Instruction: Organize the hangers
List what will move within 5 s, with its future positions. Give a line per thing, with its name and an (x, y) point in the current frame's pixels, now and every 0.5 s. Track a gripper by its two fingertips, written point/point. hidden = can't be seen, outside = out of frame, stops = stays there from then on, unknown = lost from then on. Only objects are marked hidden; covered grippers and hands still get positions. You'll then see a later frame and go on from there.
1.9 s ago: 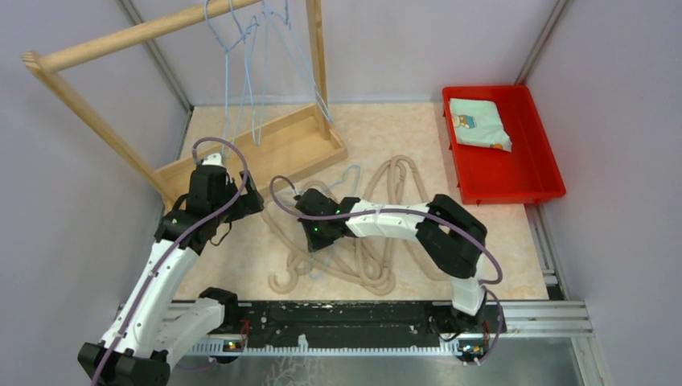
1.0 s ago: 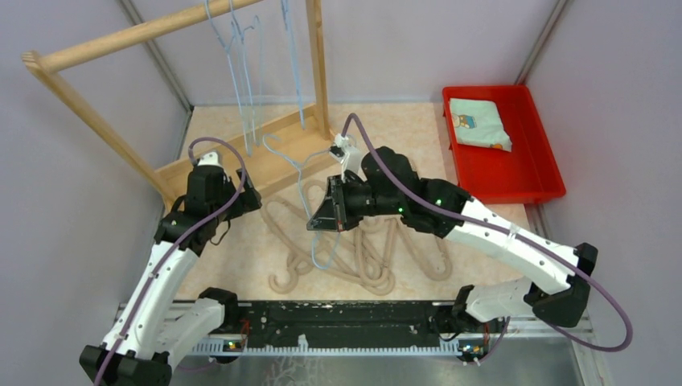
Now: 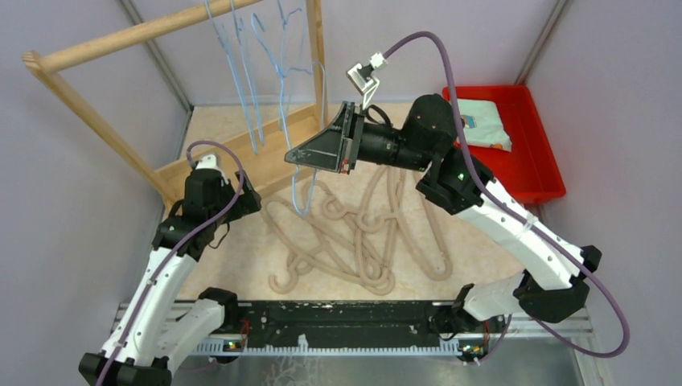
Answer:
light blue wire hanger: (299, 113) (302, 81) (301, 61) (302, 48) (305, 48) (308, 48) (310, 48) (313, 49) (318, 51) stops
light blue wire hanger: (291, 55) (290, 55) (291, 55) (294, 55) (298, 54) (303, 52) (307, 51) (306, 51) (315, 53) stops
robot's left gripper: (228, 207)/(258, 197) (228, 207)/(258, 197) (228, 207)/(258, 197) (228, 207)/(258, 197) (226, 206)/(257, 196) (224, 205)/(255, 196) (223, 198)/(253, 188) (214, 191)/(245, 179) (199, 143)/(231, 129) (177, 98)/(210, 80) (179, 82)/(211, 64)
robot's right gripper: (285, 155)/(286, 155) (289, 109)/(288, 109) (280, 95)/(280, 96) (285, 60)/(285, 60) (291, 60)/(291, 60) (302, 66)/(301, 67) (313, 78)/(310, 83) (322, 83)/(319, 95) (351, 79)/(370, 83) (362, 107)/(387, 107) (378, 112)/(406, 111)

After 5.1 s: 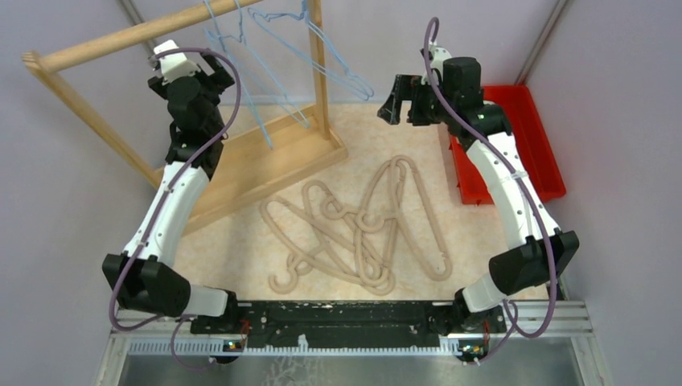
light blue wire hanger: (240, 72) (266, 67) (299, 58) (320, 54) (316, 53) stops
light blue wire hanger: (262, 66) (272, 65) (300, 58) (321, 54) (318, 52) stops
beige plastic hanger: (411, 219) (411, 219) (411, 219) (411, 219) (411, 219) (411, 219) (411, 219) (411, 219) (422, 222) (383, 165) (351, 170)
robot's left gripper: (180, 77)/(213, 59) (202, 43)/(238, 32) (240, 26)/(276, 21) (262, 20)/(297, 18) (247, 60)/(282, 59) (241, 110)/(273, 107) (246, 164)/(275, 158) (238, 179)/(268, 172) (234, 182)/(264, 174) (227, 179)/(257, 169) (222, 180)/(252, 168)
robot's right gripper: (379, 113)/(407, 112) (381, 122)/(409, 122) (388, 119)/(418, 118) (394, 125)/(425, 125) (397, 150)/(428, 149) (399, 203)/(426, 200) (399, 239)/(424, 237) (402, 246)/(423, 246) (412, 246)/(414, 246) (375, 193)/(377, 193) (353, 196)/(355, 197)

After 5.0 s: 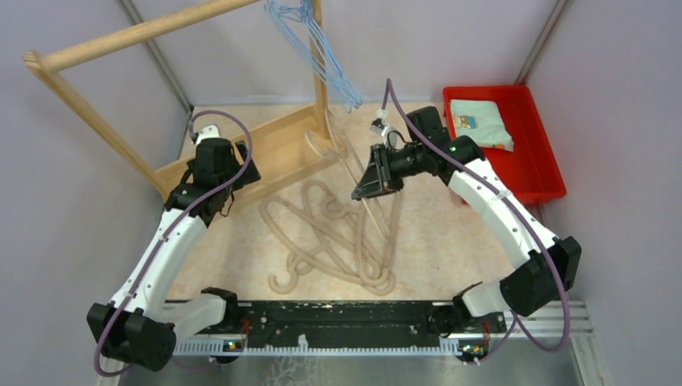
beige plastic hanger: (350, 171) (316, 116) (284, 70) (275, 55) (275, 52) (271, 53) (267, 55) (262, 62) (261, 68) (232, 70) (237, 68)
robot's left gripper: (222, 180)/(252, 168) (222, 175)/(252, 163) (223, 165)/(254, 154) (226, 162)/(256, 152) (231, 158)/(262, 149) (242, 118)/(272, 113) (267, 121)/(297, 120) (257, 136)/(287, 131) (273, 128)/(275, 128) (259, 130)/(260, 130) (263, 130)/(264, 130)
robot's right gripper: (354, 197)/(356, 197) (324, 150)/(326, 150) (282, 97)/(283, 97) (273, 84)/(273, 85) (272, 77)/(272, 78) (268, 81)/(269, 81) (262, 87)/(263, 87) (257, 99)/(258, 99) (257, 103)/(258, 104) (264, 109)/(271, 110) (292, 103)/(300, 97)

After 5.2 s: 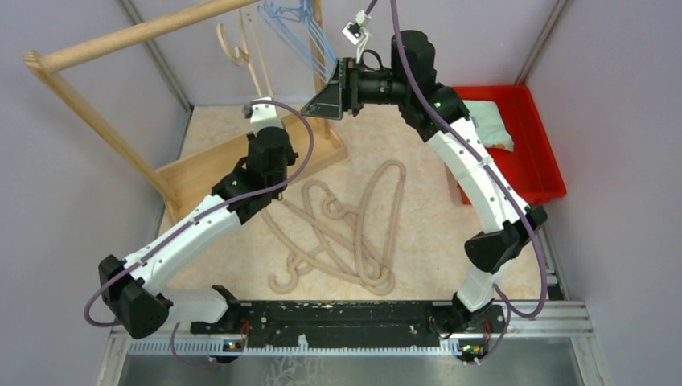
beige plastic hanger: (254, 66) (257, 57) (259, 47) (263, 46) (264, 49) (261, 51) (260, 52) (257, 53) (259, 52) (264, 56) (264, 52)
robot's left gripper: (280, 134)/(281, 134) (276, 112)/(277, 112) (269, 97)/(270, 97) (276, 99)/(277, 99) (278, 112)/(296, 111) (271, 122)/(304, 123) (276, 149)/(307, 151) (278, 186)/(305, 188) (280, 210)/(305, 213) (286, 215)/(309, 220) (287, 218)/(310, 223)
robot's right gripper: (302, 112)/(312, 107) (322, 106)/(332, 102) (330, 101)/(340, 98) (354, 118)/(365, 118) (359, 140)/(378, 140) (370, 178)/(395, 177) (373, 198)/(396, 197) (371, 206)/(392, 209) (353, 178)/(370, 184) (361, 187)/(378, 194) (367, 188)/(368, 188)

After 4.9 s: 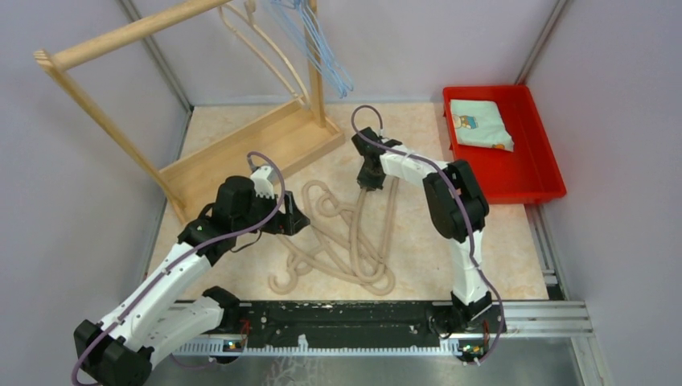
beige plastic hanger: (369, 218) (370, 214) (350, 195) (338, 184) (314, 176) (277, 167) (224, 126) (212, 58) (226, 54) (232, 57) (236, 60)
robot's left gripper: (287, 217)/(310, 221) (294, 226)/(315, 232) (314, 219)/(333, 229) (328, 230)/(345, 239) (319, 237)/(320, 237) (278, 222)/(279, 222) (244, 190)/(245, 190) (235, 116)/(236, 115) (247, 105)/(248, 105) (248, 102)/(249, 102) (236, 120)/(257, 116)
robot's right gripper: (367, 188)/(368, 189) (377, 183)/(378, 184) (360, 163)/(361, 165) (345, 149)/(346, 150) (342, 147)/(346, 153) (363, 147)/(378, 167) (375, 174)/(397, 189) (384, 189)/(409, 198) (394, 189)/(419, 198) (398, 194)/(423, 203) (397, 206)/(426, 214)

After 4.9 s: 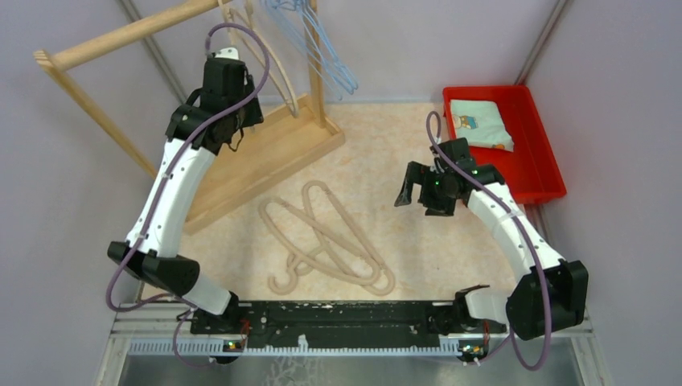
beige plastic hanger: (315, 248) (315, 248) (315, 248) (315, 248) (311, 247) (330, 217) (350, 181) (331, 166) (323, 157) stops
robot's left gripper: (240, 114)/(257, 110) (244, 154)/(264, 151) (255, 202)/(271, 199) (255, 199)/(271, 196) (255, 197)/(270, 194) (257, 195)/(271, 192) (280, 203)/(292, 201) (315, 210)/(327, 211) (314, 213)/(328, 213) (310, 206)/(326, 208) (312, 213)/(333, 216)
robot's right gripper: (397, 203)/(426, 212) (378, 221)/(407, 221) (328, 221)/(352, 212) (314, 233)/(331, 225) (322, 232)/(323, 231) (342, 213)/(344, 212) (375, 179)/(376, 179) (351, 163)/(353, 164) (346, 156)/(348, 156) (351, 153)/(353, 154) (343, 154)/(344, 155)

